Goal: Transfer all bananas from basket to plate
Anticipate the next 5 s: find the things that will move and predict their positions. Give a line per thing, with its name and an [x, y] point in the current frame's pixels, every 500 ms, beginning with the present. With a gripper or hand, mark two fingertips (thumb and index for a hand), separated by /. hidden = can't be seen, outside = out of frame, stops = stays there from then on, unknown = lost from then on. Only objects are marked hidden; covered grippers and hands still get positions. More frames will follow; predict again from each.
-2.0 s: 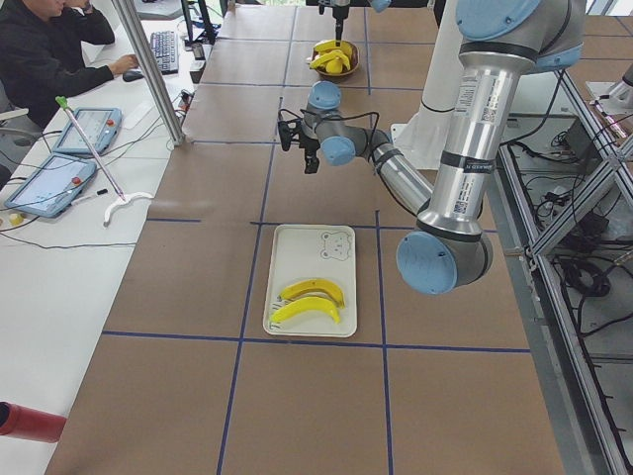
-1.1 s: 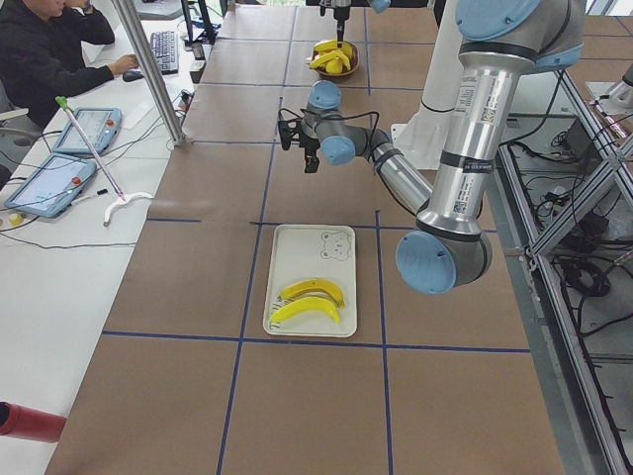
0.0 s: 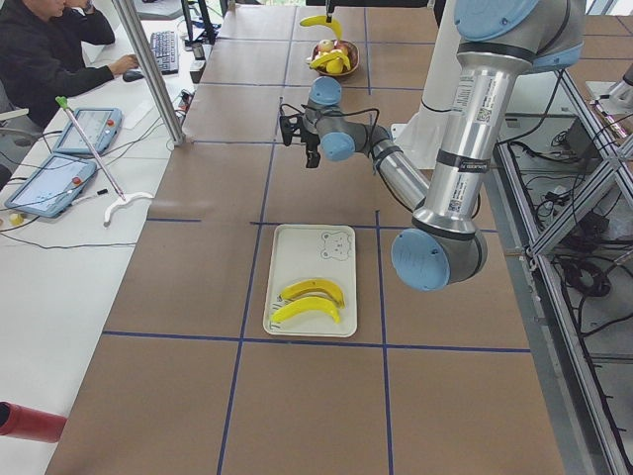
yellow banana: [322, 24] [321, 44] [319, 63] [318, 80] [320, 85] [322, 90] [324, 90] [324, 92] [323, 95] [318, 135] [312, 198]
robot's left gripper: [308, 166]/[303, 143] [309, 145]/[303, 122] [316, 121]/[309, 96] [313, 110]/[306, 84] [315, 104]/[307, 79] [317, 104]/[310, 80] [320, 102]/[313, 80] [318, 96]/[315, 86] [317, 96]/[314, 87] [296, 130]/[292, 121] [292, 205]/[287, 196]
robot's right gripper: [329, 23]/[328, 22] [312, 32]/[311, 32] [312, 55]/[311, 56] [326, 86]/[325, 86] [332, 93]/[330, 93] [335, 92]/[333, 92] [336, 92]/[334, 92] [337, 91]/[335, 92] [338, 83]/[335, 86] [333, 77]/[331, 81] [325, 74]/[325, 77]

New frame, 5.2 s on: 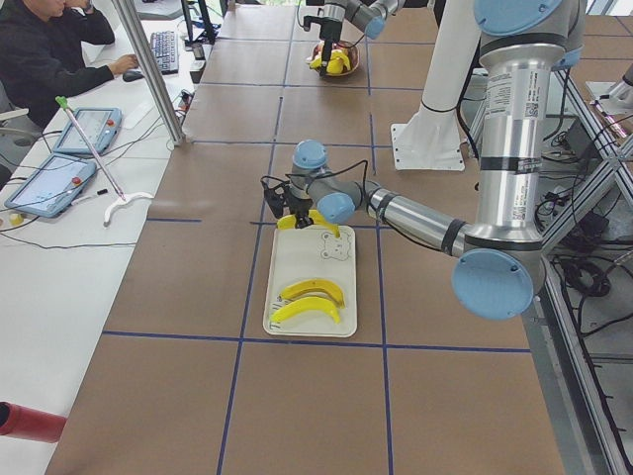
yellow banana: [310, 221] [308, 236] [306, 251] [305, 266] stops
robot's left gripper: [297, 226]/[292, 218] [296, 262]/[292, 253] [297, 269]/[287, 251] [294, 246]/[284, 223] [291, 221]/[282, 197] [290, 213]/[281, 190] stops
robot's right gripper: [324, 75]/[323, 77] [322, 77]/[322, 78] [321, 75]/[321, 77] [316, 66]/[317, 65] [331, 54]/[329, 50] [335, 46]/[334, 43] [335, 50]/[335, 46] [336, 54]/[336, 50] [336, 56]/[336, 53] stops

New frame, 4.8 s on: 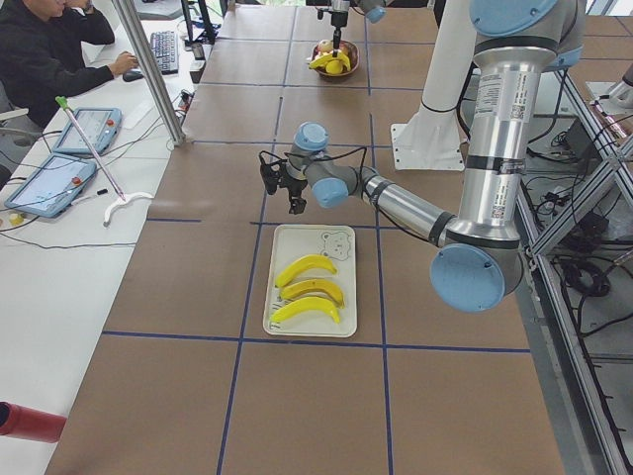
yellow banana: [330, 59] [324, 54] [318, 49] [314, 51] [319, 85] [322, 97] [322, 99] [322, 101] [319, 110] [315, 119] [312, 156]
robot's left gripper: [291, 212]/[283, 189] [291, 213]/[282, 190] [291, 211]/[283, 188] [290, 183]/[284, 159] [296, 140]/[289, 116] [310, 118]/[303, 94] [315, 111]/[308, 87] [319, 112]/[312, 90] [317, 104]/[314, 96] [315, 107]/[313, 99] [301, 155]/[299, 148]
robot's right gripper: [335, 57]/[335, 56] [335, 55]/[335, 53] [330, 36]/[330, 36] [318, 47]/[317, 47] [321, 83]/[320, 83] [329, 97]/[328, 97] [330, 98]/[330, 97] [331, 97]/[330, 96] [333, 97]/[332, 96] [336, 88]/[334, 88] [336, 77]/[334, 77]

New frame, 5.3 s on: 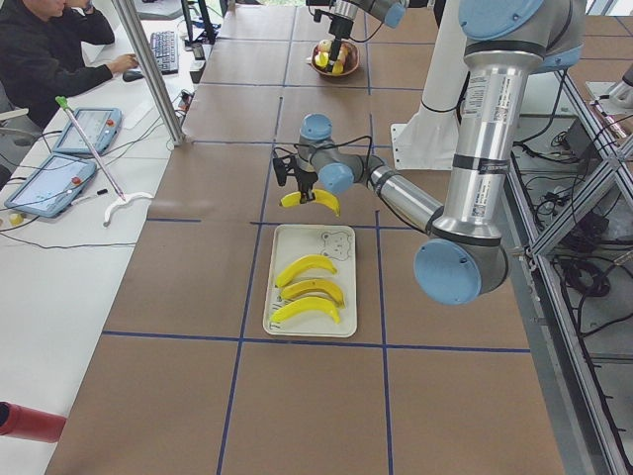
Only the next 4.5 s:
yellow banana: [312, 199] [313, 218] [315, 237] [315, 241] [315, 241] [315, 241] hidden hidden hidden hidden
hand on the left: [67, 4]/[61, 1] [67, 4]/[61, 1] [67, 4]/[61, 1] [65, 6]/[60, 2] [62, 9]/[59, 4] [66, 15]/[64, 9] [91, 29]/[93, 24] [117, 43]/[122, 39] [132, 50]/[139, 47] [132, 50]/[139, 47]
robot's left gripper: [302, 200]/[300, 193] [307, 233]/[305, 225] [303, 239]/[297, 219] [281, 247]/[280, 223] [256, 283]/[264, 256] [276, 330]/[283, 294] [281, 336]/[285, 300] stops
robot's right gripper: [330, 73]/[329, 72] [321, 68]/[322, 65] [313, 54]/[313, 47] [303, 23]/[300, 14] outside outside outside stops

